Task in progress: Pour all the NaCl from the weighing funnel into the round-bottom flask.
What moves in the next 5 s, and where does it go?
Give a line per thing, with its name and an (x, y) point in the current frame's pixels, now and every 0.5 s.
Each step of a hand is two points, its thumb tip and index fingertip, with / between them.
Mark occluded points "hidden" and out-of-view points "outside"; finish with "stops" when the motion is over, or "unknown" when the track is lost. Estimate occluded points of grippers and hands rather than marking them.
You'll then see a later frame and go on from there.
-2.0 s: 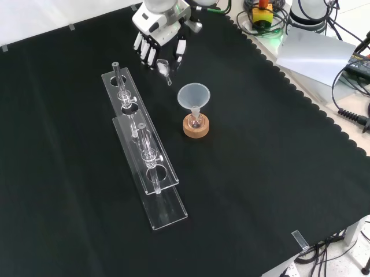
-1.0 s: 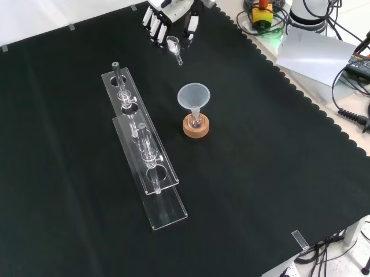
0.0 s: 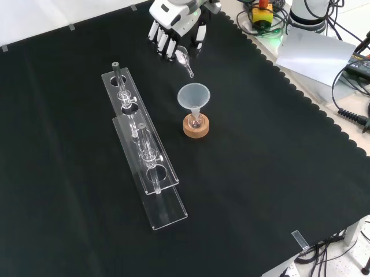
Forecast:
glass weighing funnel: (183, 59) (185, 63) (189, 66) (187, 57) (185, 59) (185, 64) (185, 66) (186, 67) stops
five-fingered robot hand: (196, 55)/(172, 60) (197, 58)/(173, 64) (200, 61)/(176, 69) (200, 51)/(175, 57) (198, 54)/(173, 61) (197, 59)/(173, 67) (197, 60)/(172, 69) stops

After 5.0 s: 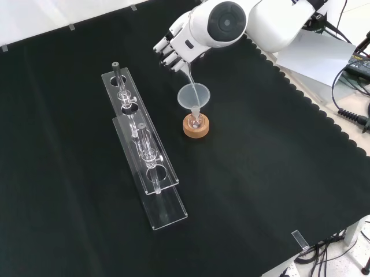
glass weighing funnel: (186, 69) (186, 69) (187, 69) (188, 70) (189, 71) (190, 72) (191, 73) (191, 73) (192, 74) (191, 73) (190, 72)
five-fingered robot hand: (197, 61)/(173, 72) (196, 61)/(173, 72) (196, 62)/(174, 73) (197, 62)/(175, 75) (198, 63)/(176, 77) (199, 64)/(178, 78) (199, 65)/(179, 79) (200, 66)/(180, 80) (200, 66)/(180, 81) (199, 65)/(179, 80) (198, 64)/(177, 78)

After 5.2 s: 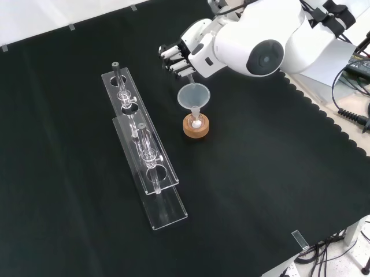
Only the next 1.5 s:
glass weighing funnel: (189, 72) (187, 68) (184, 62) (183, 58)
five-fingered robot hand: (198, 63)/(177, 77) (197, 60)/(174, 71) (196, 55)/(171, 63) (195, 52)/(169, 59)

